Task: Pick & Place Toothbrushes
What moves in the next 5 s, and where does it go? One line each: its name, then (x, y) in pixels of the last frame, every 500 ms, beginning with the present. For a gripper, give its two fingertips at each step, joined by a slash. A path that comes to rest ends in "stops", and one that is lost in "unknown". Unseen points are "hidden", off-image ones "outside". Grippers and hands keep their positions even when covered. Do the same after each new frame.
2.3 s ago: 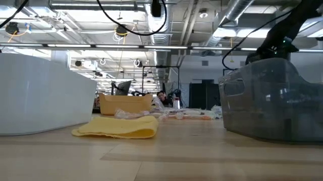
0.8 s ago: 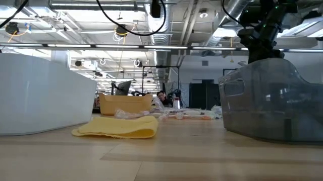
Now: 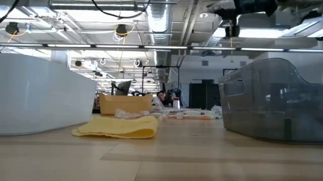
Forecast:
plastic-wrapped toothbrush: (222, 6) hidden (203, 5) hidden hidden hidden hidden hidden hidden hidden hidden
robot's right gripper: (206, 8)/(206, 10) outside outside outside outside outside outside outside stops

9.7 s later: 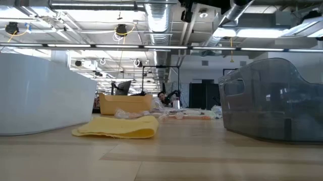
plastic-wrapped toothbrush: hidden hidden hidden hidden hidden hidden hidden hidden (199, 3) (247, 2) (285, 26)
robot's right gripper: outside outside outside outside outside outside outside outside (196, 7)/(197, 8) (254, 5)/(254, 7) (320, 26)/(321, 27)

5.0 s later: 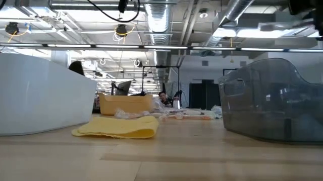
plastic-wrapped toothbrush: (285, 26) (309, 36) hidden hidden hidden hidden hidden hidden hidden hidden hidden
robot's left gripper: outside (172, 1)/outside outside outside outside outside stops
robot's right gripper: (320, 26)/(321, 27) outside outside outside outside outside outside outside outside outside (295, 15)/(299, 28)

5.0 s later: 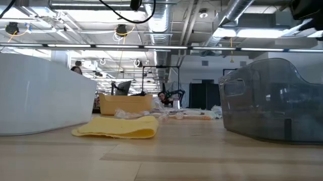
robot's left gripper: outside outside outside outside outside (169, 4)/outside (160, 0)/outside (160, 2)/outside stops
robot's right gripper: (295, 15)/(299, 28) (251, 25)/(256, 35) (235, 42)/(240, 50) (232, 49)/(237, 55) (236, 60)/(241, 65) (234, 79)/(240, 83) (234, 92)/(241, 95) (228, 93)/(234, 97) (210, 87)/(214, 89) (227, 94)/(224, 94) (230, 105)/(227, 105)

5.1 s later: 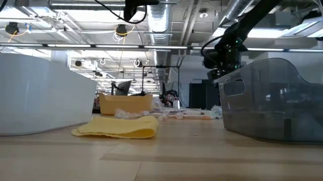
robot's right gripper: (230, 107)/(227, 107) (227, 111)/(224, 110) (224, 111)/(221, 110) (224, 111)/(222, 110) (225, 111)/(223, 110) (228, 113)/(225, 112) (237, 119)/(235, 119) (236, 116)/(234, 116) (233, 110)/(232, 110) (236, 110)/(235, 110) (240, 114)/(239, 114)

